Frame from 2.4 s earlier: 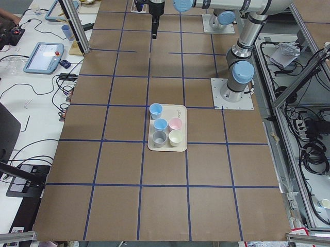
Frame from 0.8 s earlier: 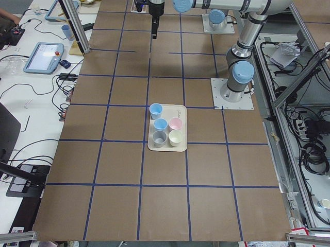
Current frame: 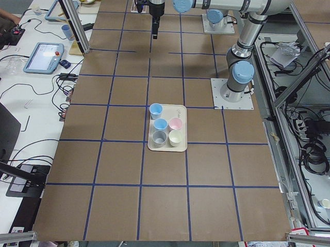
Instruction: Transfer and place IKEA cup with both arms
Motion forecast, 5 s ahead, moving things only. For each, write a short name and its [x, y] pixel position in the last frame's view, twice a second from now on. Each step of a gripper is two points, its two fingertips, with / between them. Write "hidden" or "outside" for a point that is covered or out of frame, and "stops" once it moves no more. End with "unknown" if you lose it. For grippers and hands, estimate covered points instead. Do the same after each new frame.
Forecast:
robot's left gripper: [155, 39]/[156, 29] [155, 38]/[157, 28] [155, 38]/[157, 28] [155, 38]/[157, 28] [155, 39]/[157, 29] [155, 39]/[157, 29] [155, 39]/[156, 29] [155, 38]/[156, 28] [155, 35]/[156, 24] [155, 31]/[156, 19] [156, 29]/[158, 16]

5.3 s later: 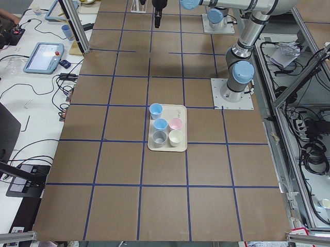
robot's left gripper: [157, 28]/[158, 15] [157, 22]/[156, 5] [157, 10]/outside outside outside outside outside outside outside outside outside

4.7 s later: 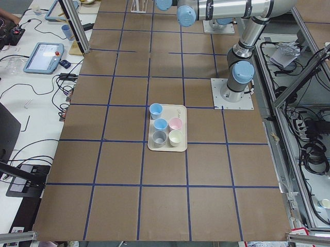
yellow cup: hidden hidden [164, 16] [167, 41] [169, 67] [173, 88] [176, 99] [177, 103] [178, 107] stops
robot's left gripper: outside outside [163, 10]/[162, 9] [164, 40]/[164, 40] [169, 66]/[169, 65] [174, 84]/[174, 83] [177, 98]/[177, 97] [178, 103]/[178, 102] [177, 106]/[177, 106] [175, 110]/[176, 104] [170, 100]/[172, 88]

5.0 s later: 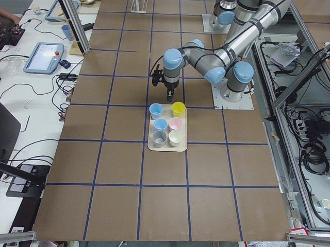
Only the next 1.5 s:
robot's left gripper: [170, 101]/[172, 89] [160, 63]/[162, 51] [160, 38]/[161, 28] [155, 36]/[156, 26]

